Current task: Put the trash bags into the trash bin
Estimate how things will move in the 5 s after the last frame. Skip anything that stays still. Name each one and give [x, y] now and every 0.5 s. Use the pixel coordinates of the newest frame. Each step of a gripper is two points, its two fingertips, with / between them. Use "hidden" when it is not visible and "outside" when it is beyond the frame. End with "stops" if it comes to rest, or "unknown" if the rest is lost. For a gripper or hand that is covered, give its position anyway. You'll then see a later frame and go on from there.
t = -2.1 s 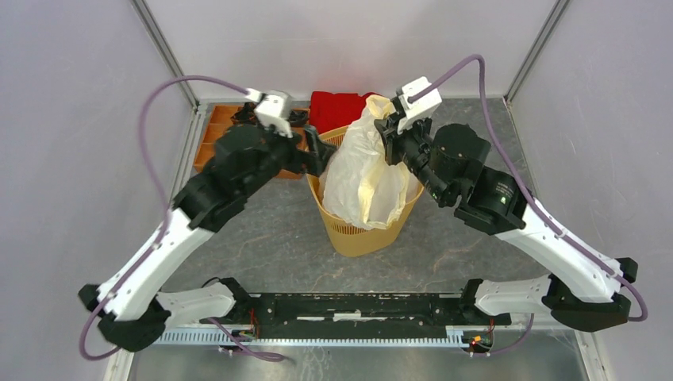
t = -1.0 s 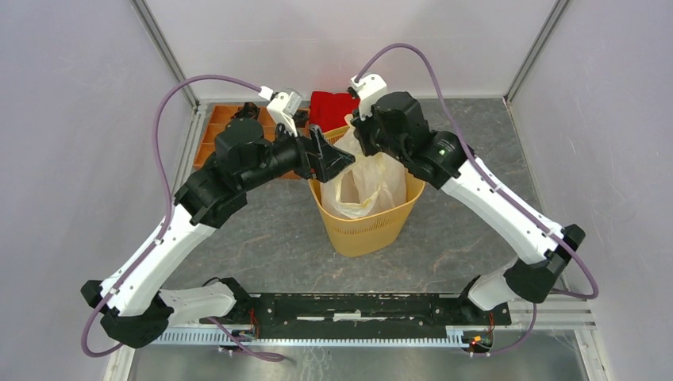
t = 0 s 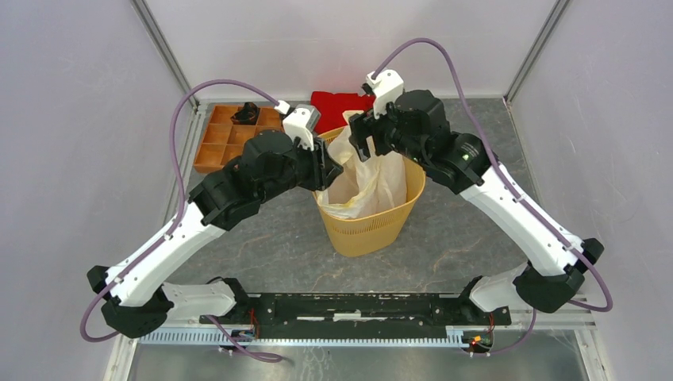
translucent cream trash bag: [363, 173] [362, 172] [357, 167] [355, 167] [355, 168] [356, 168] [357, 168] [357, 172] [365, 179] [368, 184] [369, 185]
robot's left gripper: [333, 165]/[342, 168] [332, 167]/[336, 168] [317, 167]/[326, 169] [304, 174]/[315, 176] [304, 188]/[305, 188] [294, 188]/[310, 190] [303, 172]/[325, 174] [301, 191]/[301, 191] [306, 210]/[306, 210] [308, 214]/[308, 214] [303, 216]/[303, 216]
robot's right gripper: [353, 137]/[380, 120] [359, 151]/[388, 134] [381, 160]/[381, 160] [389, 163]/[393, 161] [395, 170]/[398, 168] [398, 176]/[399, 175] [398, 176]/[399, 176] [410, 185]/[410, 185] [417, 194]/[419, 193] [406, 209]/[417, 203] [414, 203]/[414, 203]

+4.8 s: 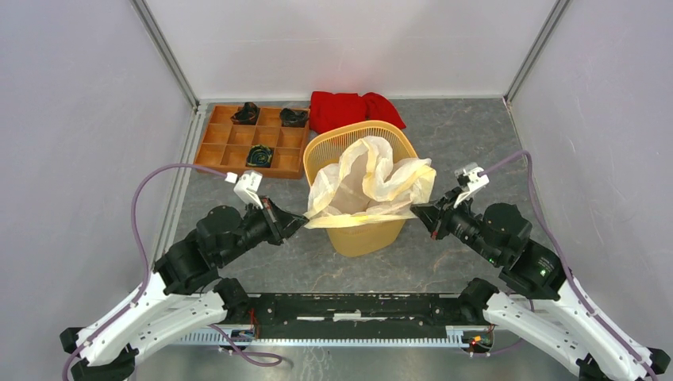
translucent cream trash bag: [369, 186] [368, 184] [368, 182] [367, 182] [366, 182] [367, 181] [366, 178] [362, 174] [360, 170] stops
robot's left gripper: [308, 217]/[308, 217] [301, 212]/[301, 212] [271, 193]/[295, 203] [316, 176]/[341, 190] [311, 164]/[327, 169] [319, 163]/[331, 167] [323, 164]/[323, 164] [296, 155]/[296, 155] [285, 140]/[285, 140] [287, 132]/[287, 132] [295, 137]/[295, 137]
robot's right gripper: [412, 205]/[412, 205] [412, 200]/[416, 198] [422, 194]/[449, 178] [407, 203]/[421, 173] [406, 203]/[411, 177] [406, 188]/[411, 170] [405, 184]/[412, 165] [430, 142]/[430, 142] [441, 133]/[441, 133] [433, 132]/[433, 132] [422, 142]/[447, 131]

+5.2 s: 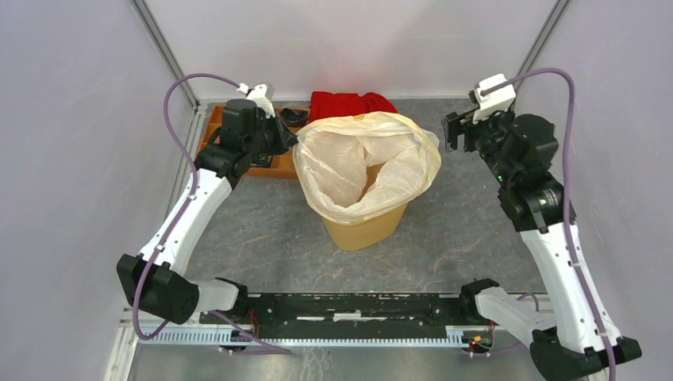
robot's left gripper: [297, 139]/[297, 139] [299, 141]/[299, 141] [300, 141]/[300, 141] [299, 132]/[299, 132] [306, 151]/[306, 151] [297, 161]/[301, 160] [280, 166]/[293, 162] [302, 183]/[306, 181] [310, 197]/[310, 197] stops
robot's right gripper: [442, 119]/[476, 105] [385, 122]/[398, 103] [386, 102]/[386, 102] [393, 93]/[393, 93] [395, 118]/[395, 118] [403, 116]/[424, 108] [428, 137]/[446, 132] [421, 160]/[428, 158] [415, 177]/[424, 174] [427, 183]/[450, 175] [408, 205]/[425, 194]

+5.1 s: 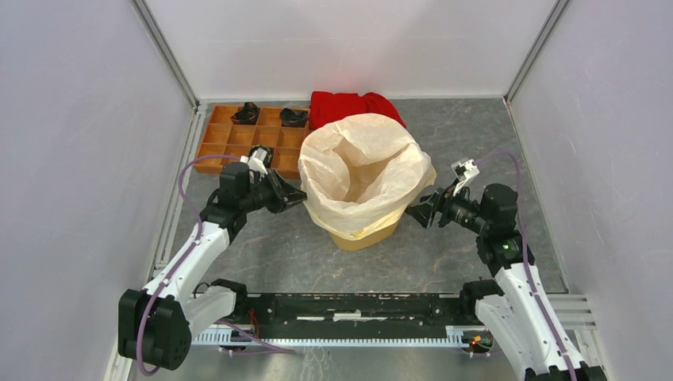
robot's right gripper: [405, 208]/[420, 199] [409, 218]/[426, 208] [400, 203]/[414, 188] [402, 222]/[415, 203] [403, 200]/[419, 188] [398, 222]/[415, 217] [424, 195]/[452, 186] [374, 154]/[391, 137] [367, 137]/[378, 128] [356, 159]/[380, 136] [345, 195]/[360, 170]

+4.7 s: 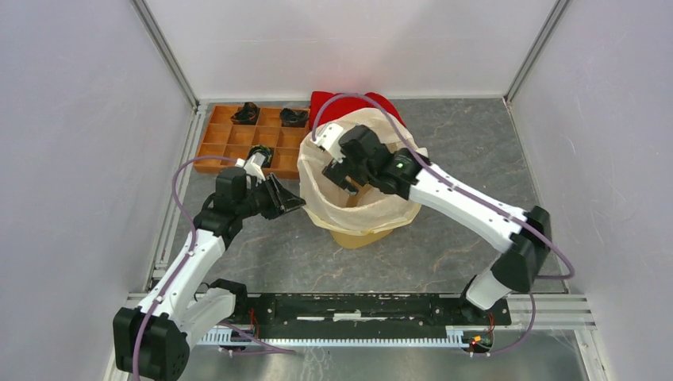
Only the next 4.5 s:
translucent cream trash bag: [362, 173] [363, 173] [360, 173] [362, 173] [361, 172] [391, 172] [441, 184] stops
yellow plastic trash bin: [361, 181] [361, 181] [358, 181] [360, 181] [360, 181] [387, 178] [435, 188] stops
robot's left gripper: [299, 204]/[304, 202] [298, 202]/[305, 199] [299, 200]/[305, 197] [298, 201]/[306, 197] [298, 201]/[307, 196] [285, 199]/[303, 194] [283, 194]/[302, 190] [283, 191]/[302, 187] [240, 124]/[265, 137] [224, 111]/[253, 121]
robot's right gripper: [348, 178]/[367, 152] [331, 205]/[344, 182] [358, 182]/[378, 160] [331, 208]/[346, 185] [360, 190]/[379, 168] [397, 197]/[419, 177] [430, 208]/[456, 191] [426, 173]/[458, 158] [509, 159]/[561, 141] [505, 163]/[556, 148]

